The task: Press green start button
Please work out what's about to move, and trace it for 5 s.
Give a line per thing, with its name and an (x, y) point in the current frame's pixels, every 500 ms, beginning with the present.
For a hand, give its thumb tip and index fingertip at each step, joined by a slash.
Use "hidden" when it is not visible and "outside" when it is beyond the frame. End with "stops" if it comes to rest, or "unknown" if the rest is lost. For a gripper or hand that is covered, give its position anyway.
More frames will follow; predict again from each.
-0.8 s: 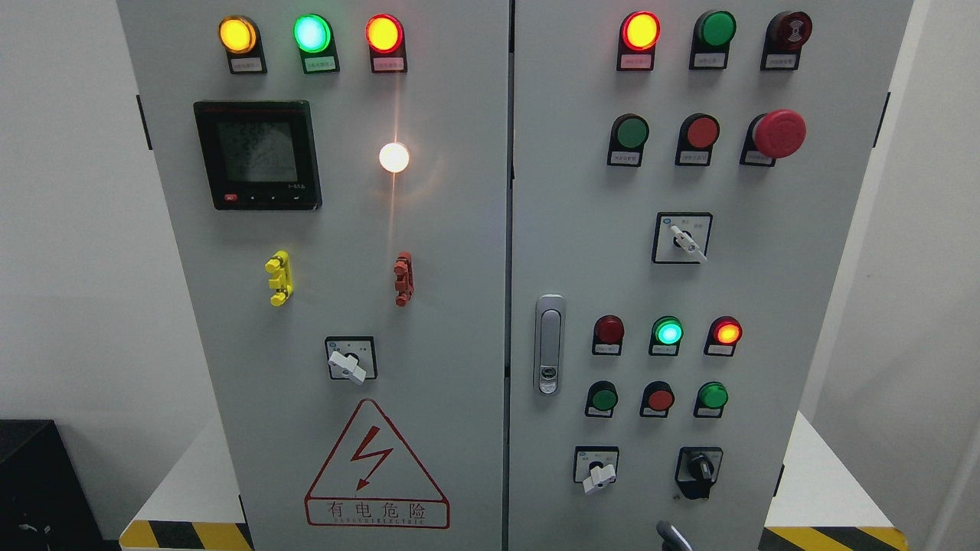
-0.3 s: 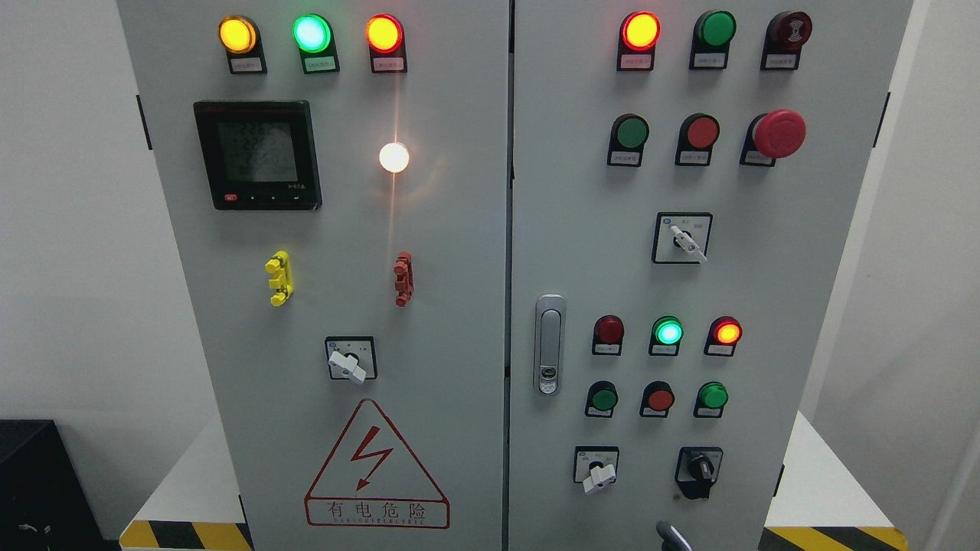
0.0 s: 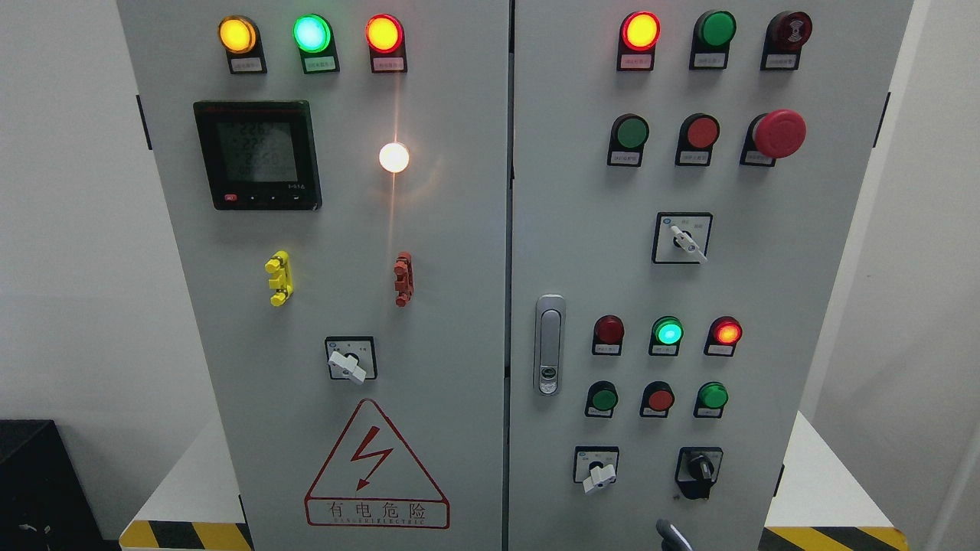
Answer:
grey robot hand: (628, 549)/(661, 525) (629, 549)/(669, 498) (622, 549)/(672, 470) (607, 545)/(665, 448) (597, 536)/(658, 431) (584, 522)/(638, 419) (569, 511)/(617, 412) (559, 499)/(605, 404) (556, 492)/(600, 400) stops

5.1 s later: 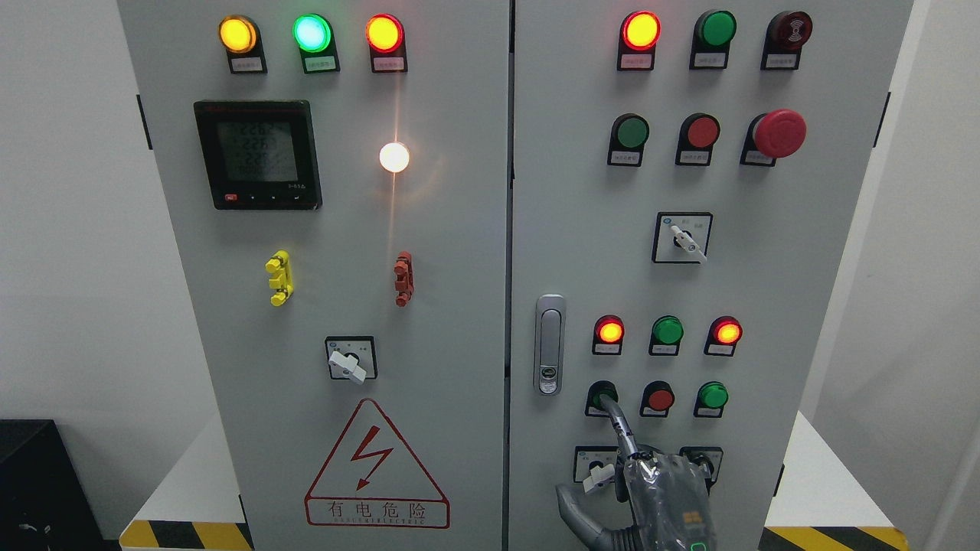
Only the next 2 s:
grey robot hand: (562, 488)/(603, 398) (574, 511)/(624, 417) (583, 535)/(641, 433) (600, 531)/(642, 432) (614, 525)/(643, 429)

